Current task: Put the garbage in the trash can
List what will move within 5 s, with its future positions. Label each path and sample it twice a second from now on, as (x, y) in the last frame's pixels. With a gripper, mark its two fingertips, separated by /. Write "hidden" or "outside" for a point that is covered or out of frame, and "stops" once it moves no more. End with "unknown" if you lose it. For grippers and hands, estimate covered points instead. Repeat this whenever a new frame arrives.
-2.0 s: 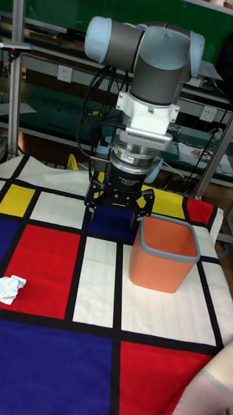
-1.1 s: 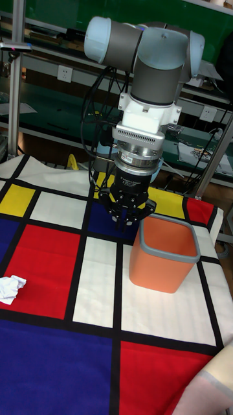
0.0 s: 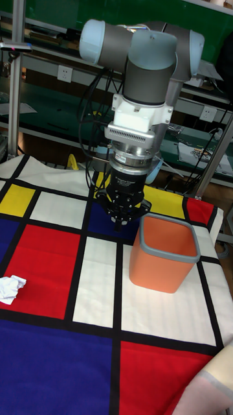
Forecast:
black two-finger gripper: (116, 231)/(119, 232) (115, 232)/(117, 232) (114, 232)/(117, 233) (116, 232)/(118, 233) (114, 232)/(116, 232) (107, 230)/(110, 230) (99, 228)/(101, 229) (83, 227)/(85, 228) (67, 227)/(69, 228) (56, 232)/(59, 233) (46, 238)/(48, 239)

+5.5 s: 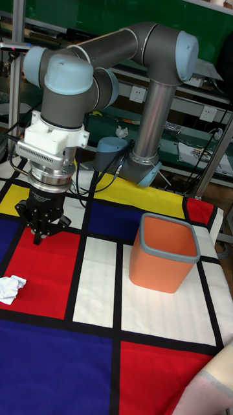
black two-finger gripper: (35, 244)/(38, 244) (23, 253)/(25, 254) (10, 263)/(13, 263) (1, 271)/(4, 272) (4, 276)/(7, 277) (3, 272)/(6, 272) (2, 267)/(5, 268) (1, 269)/(16, 272) (0, 271)/(27, 276) (0, 275)/(28, 280) (0, 281)/(26, 286)

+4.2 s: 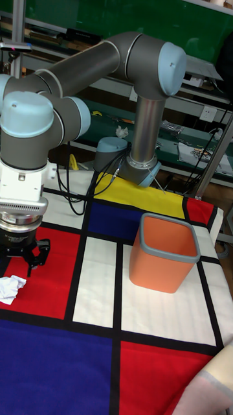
crumpled white paper: (10, 289) (10, 289) (10, 289) (9, 289) (8, 289) (7, 289) (5, 287) (6, 281) (13, 270) (21, 257) (34, 243)
black two-finger gripper: (0, 272)/(29, 276) (0, 278)/(27, 282) (0, 284)/(25, 288) (0, 290)/(23, 294) (0, 292)/(17, 296) (0, 295)/(12, 298) (0, 294)/(6, 296) (1, 288)/(6, 290) (4, 278)/(13, 280) (11, 266)/(21, 268) (23, 252)/(33, 255)

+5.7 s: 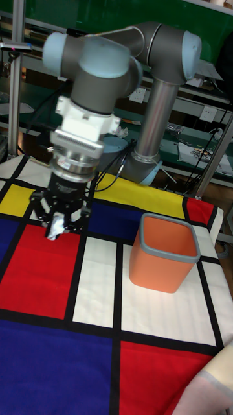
crumpled white paper: (57, 226) (68, 226) (79, 226) (89, 226) (99, 227) (112, 229) (129, 232) (143, 234) (148, 235) (157, 233) (165, 230)
black two-finger gripper: (47, 236)/(56, 238) (58, 235)/(67, 237) (68, 234)/(78, 236) (78, 235)/(88, 237) (88, 236)/(97, 238) (101, 238)/(111, 240) (118, 240)/(127, 243) (132, 243)/(141, 245) (138, 244)/(147, 246) (146, 241)/(155, 243) (155, 238)/(164, 240)

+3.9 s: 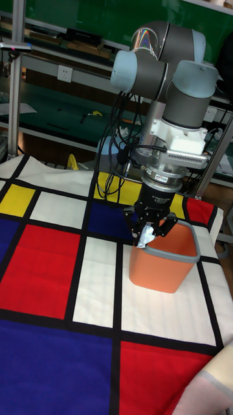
crumpled white paper: (146, 236) (155, 233) (164, 231) (170, 229) (175, 231) (178, 234) (178, 236) (177, 238) (178, 237) (178, 235) (177, 233)
black two-finger gripper: (136, 245)/(145, 247) (144, 242)/(153, 244) (153, 238)/(162, 241) (160, 236)/(169, 239) (164, 239)/(173, 241) (167, 241)/(176, 244) (167, 244)/(176, 246) (167, 246)/(176, 248) (167, 244)/(176, 247) (167, 242)/(176, 244) (167, 240)/(176, 242)

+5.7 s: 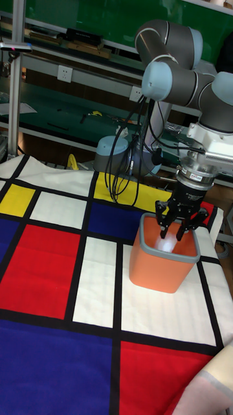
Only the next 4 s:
crumpled white paper: (166, 244) (159, 248) stops
black two-finger gripper: (162, 238)/(179, 240) (160, 234)/(179, 236) (159, 231)/(171, 232) (157, 227)/(162, 228) (144, 226)/(146, 226) (123, 225)/(126, 226) (117, 231)/(120, 231) (111, 237)/(114, 237) (107, 240)/(110, 241)

